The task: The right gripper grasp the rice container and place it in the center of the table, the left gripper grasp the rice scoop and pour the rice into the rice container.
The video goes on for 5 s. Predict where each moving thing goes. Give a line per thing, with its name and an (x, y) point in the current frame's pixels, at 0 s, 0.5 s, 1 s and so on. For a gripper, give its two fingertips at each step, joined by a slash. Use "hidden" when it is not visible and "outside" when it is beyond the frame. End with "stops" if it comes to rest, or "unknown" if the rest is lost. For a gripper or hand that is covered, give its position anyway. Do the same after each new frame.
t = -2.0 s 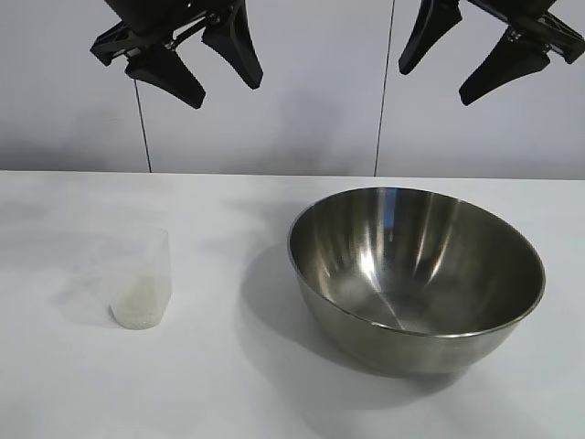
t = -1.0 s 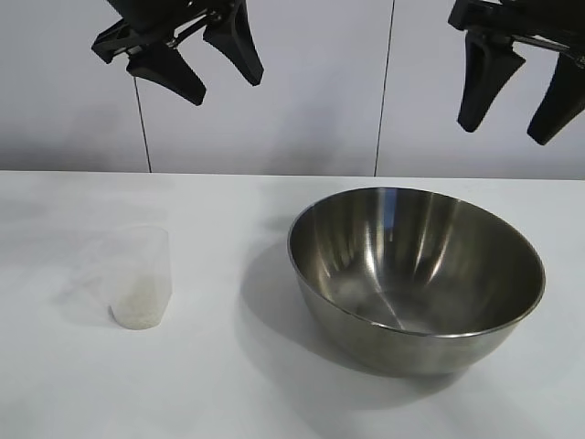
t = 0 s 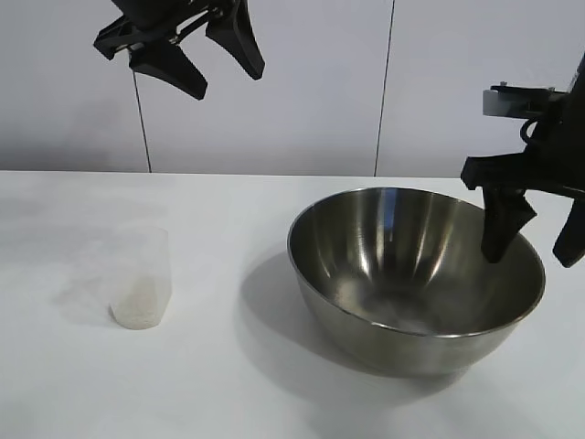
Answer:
stainless steel bowl: (416, 279) (413, 279) (391, 273) (375, 247) (341, 254) (301, 269) (277, 277) stops
right gripper: (492, 261)/(566, 265) (468, 270)/(534, 276) (481, 260)/(495, 259) (473, 216)/(484, 214) (438, 224)/(451, 224) (398, 238)/(415, 241) (368, 245)/(430, 261) (395, 205)/(468, 228) (425, 163)/(503, 190) (447, 118)/(525, 149) (447, 110)/(526, 141)

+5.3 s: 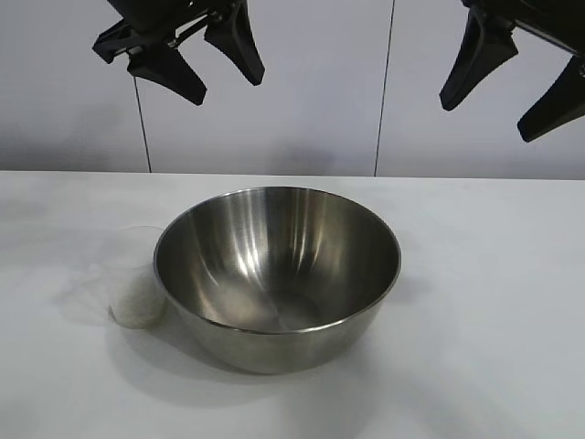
left gripper: (199, 103)/(258, 83) (196, 113)/(262, 100) outside outside (49, 95)/(49, 80) (27, 126)/(27, 111) (45, 191)/(47, 176) (56, 284)/(67, 263) (63, 292)/(76, 271) (64, 294)/(77, 272) (66, 316)/(77, 296)

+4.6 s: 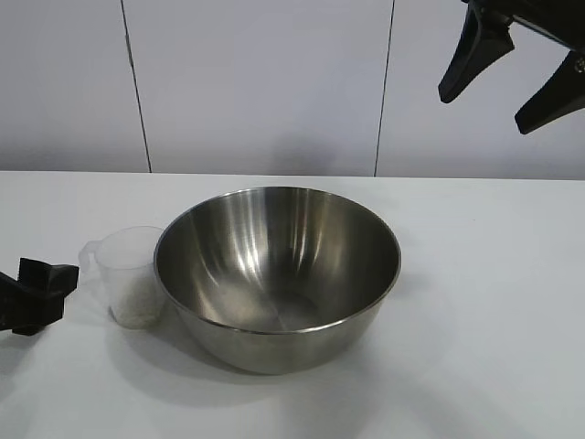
clear plastic rice scoop: (132, 275) (132, 275) (133, 275) (139, 273) (127, 272) (120, 270) (119, 216) (130, 170) (201, 165) (246, 175) (228, 174)
white rice: (140, 303) (140, 303) (141, 303) (146, 301) (133, 300) (126, 298) (129, 245) (138, 202) (201, 199) (237, 203) (223, 190)
left gripper: (64, 294)/(77, 272) (68, 315)/(79, 295) (89, 302)/(96, 281) (105, 287)/(109, 264) (110, 283)/(95, 255) (111, 282)/(86, 252) (105, 231)/(80, 201) (103, 167)/(90, 142) (163, 159)/(165, 123) (198, 202)/(224, 128) (163, 224)/(234, 122)

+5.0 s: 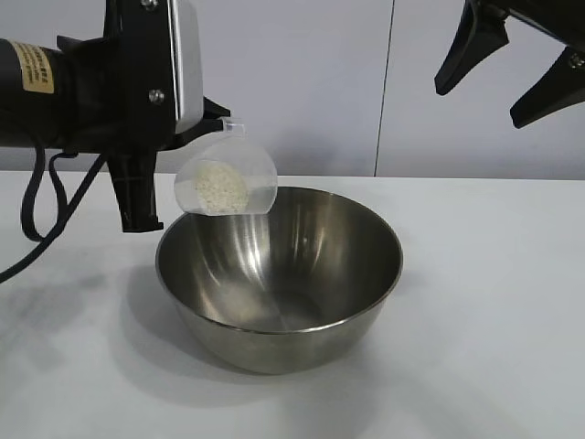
clear plastic rice scoop: (226, 174) (236, 178) (230, 167) (227, 160) (228, 154) (228, 148) (225, 118) (177, 122) (144, 20) (114, 49) (115, 123)
white rice: (221, 188) (232, 187) (236, 196) (260, 293) (267, 299) (275, 305) stops
left gripper: (159, 226)/(234, 122) (161, 228)/(259, 123) (174, 212)/(265, 109) (177, 204)/(267, 109) (167, 199)/(255, 99) (157, 193)/(242, 89) (188, 162)/(217, 71) (145, 92)/(153, 68) (104, 16)/(106, 4) (75, 46)/(88, 33) (46, 106)/(93, 87)

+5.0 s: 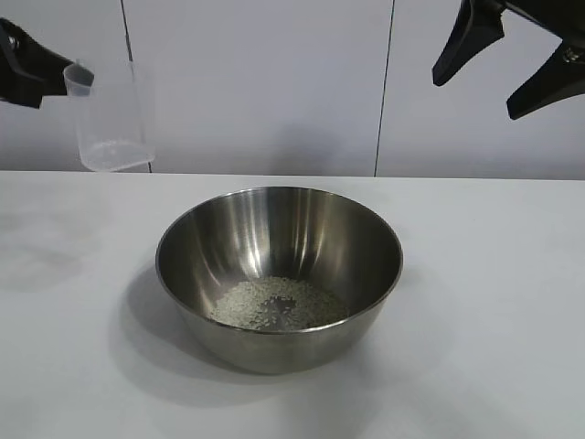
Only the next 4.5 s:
clear plastic rice scoop: (113, 115) (130, 206) (116, 245) (105, 253) (116, 259) stops
left gripper: (44, 99)/(91, 80) (69, 192)/(114, 174) (63, 233)/(103, 210) (61, 241)/(99, 220) (53, 244)/(88, 230) (64, 151)/(59, 112) (100, 61)/(117, 29) (143, 54)/(177, 29) (187, 62)/(234, 42) (219, 123)/(269, 106)
right gripper: (438, 84)/(513, 118) (438, 84)/(513, 118) (438, 84)/(513, 118) (438, 84)/(513, 118) (438, 84)/(513, 117) (438, 83)/(513, 116) (438, 83)/(513, 116) (433, 89)/(509, 126) (428, 96)/(505, 137) (425, 96)/(502, 141)

